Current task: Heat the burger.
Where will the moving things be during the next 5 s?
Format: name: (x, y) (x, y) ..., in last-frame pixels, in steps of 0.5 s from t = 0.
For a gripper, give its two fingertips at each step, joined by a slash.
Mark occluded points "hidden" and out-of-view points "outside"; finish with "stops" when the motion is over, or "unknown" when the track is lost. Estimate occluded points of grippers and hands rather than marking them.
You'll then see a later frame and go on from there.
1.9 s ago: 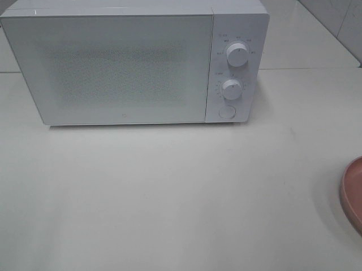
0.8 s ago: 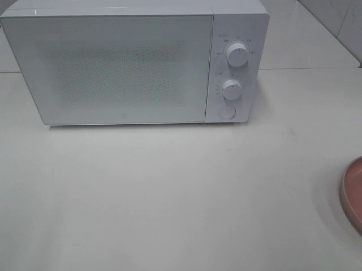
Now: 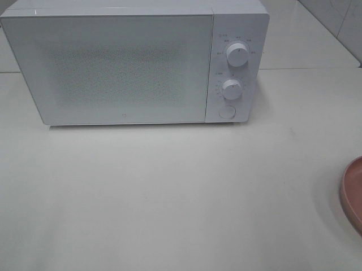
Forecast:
black robot gripper: outside outside outside (347, 50)/(350, 40) (320, 74)/(323, 64) (284, 95)/(287, 85) (276, 99)/(279, 89) (259, 119)/(262, 110) (255, 127)/(257, 119) (256, 131)/(258, 124) (258, 135)/(258, 128)

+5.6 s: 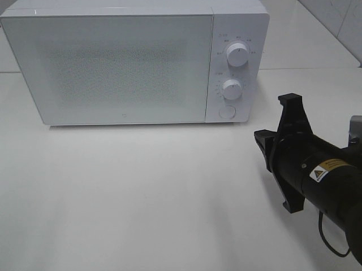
white microwave door: (116, 71) (116, 71) (116, 71) (116, 71) (116, 71) (116, 71) (116, 71) (116, 71) (108, 83) (101, 95) (90, 108)
black robot gripper: (260, 140)/(258, 134) (248, 144)/(247, 138) (236, 144)/(235, 139) (236, 125)/(236, 120) (228, 119)/(227, 114) (225, 115)/(224, 111) stops

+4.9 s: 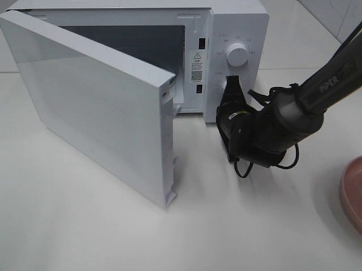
white microwave door: (95, 105) (69, 119) (60, 123) stops
black robot gripper: (224, 113)/(223, 110) (225, 113)/(225, 109) (227, 111)/(226, 107) (224, 118)/(223, 114) (225, 132)/(222, 129) (236, 149)/(234, 146) (253, 167)/(254, 163) (271, 184)/(273, 181) (276, 197)/(296, 182) (283, 202)/(332, 174) (314, 193)/(359, 171)

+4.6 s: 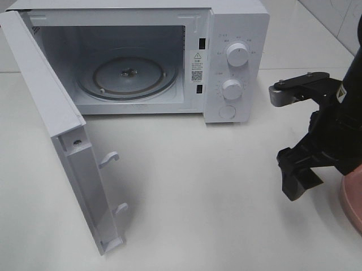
pink plate: (361, 198) (361, 198) (361, 198) (361, 198) (361, 198) (361, 198) (361, 196) (361, 187) (361, 180) hidden hidden
black robot gripper: (292, 199)/(348, 172) (320, 191)/(361, 171) (324, 203)/(361, 183) (320, 211)/(361, 196) (322, 214)/(359, 205) (336, 212)/(352, 207) (342, 210)/(350, 206) (344, 204)/(352, 200) (349, 200)/(356, 194) (360, 195)/(361, 189) (355, 196)/(359, 190)

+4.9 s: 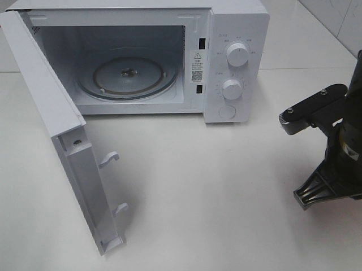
pink plate: hidden hidden (336, 158) (304, 144) (261, 135) (229, 132) (205, 133) (199, 133) (196, 131) (182, 119) (157, 110)
burger: hidden hidden (342, 120) (302, 110) (251, 108) (212, 107) (186, 109) (180, 109) (175, 109) (164, 98) (139, 90)
black robot gripper: (359, 196)/(361, 191) (343, 194)/(347, 188) (333, 182)/(338, 176) (315, 153)/(318, 145) (280, 132)/(282, 123) (252, 118)/(253, 107) (233, 115)/(234, 105) (231, 111)/(232, 102) (227, 108)/(229, 99) (211, 97)/(213, 88) (182, 88)/(184, 79)

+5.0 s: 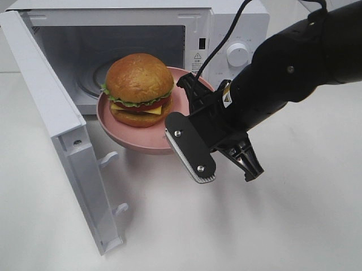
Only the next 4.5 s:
pink plate: (157, 110) (144, 106) (130, 103) (124, 91) (121, 82) (119, 80) (118, 78) (117, 75) stops
burger: (139, 90) (126, 88) (113, 86) (110, 74) (109, 64) (109, 61) stops
black robot gripper: (182, 88)/(184, 79) (166, 83)/(168, 75) (150, 79)/(152, 71) (142, 68)/(144, 60) (138, 60)/(140, 53) (135, 58)/(136, 51) (133, 59)/(135, 51) (131, 60)/(132, 43) (134, 79)/(134, 44) (144, 111)/(139, 47)

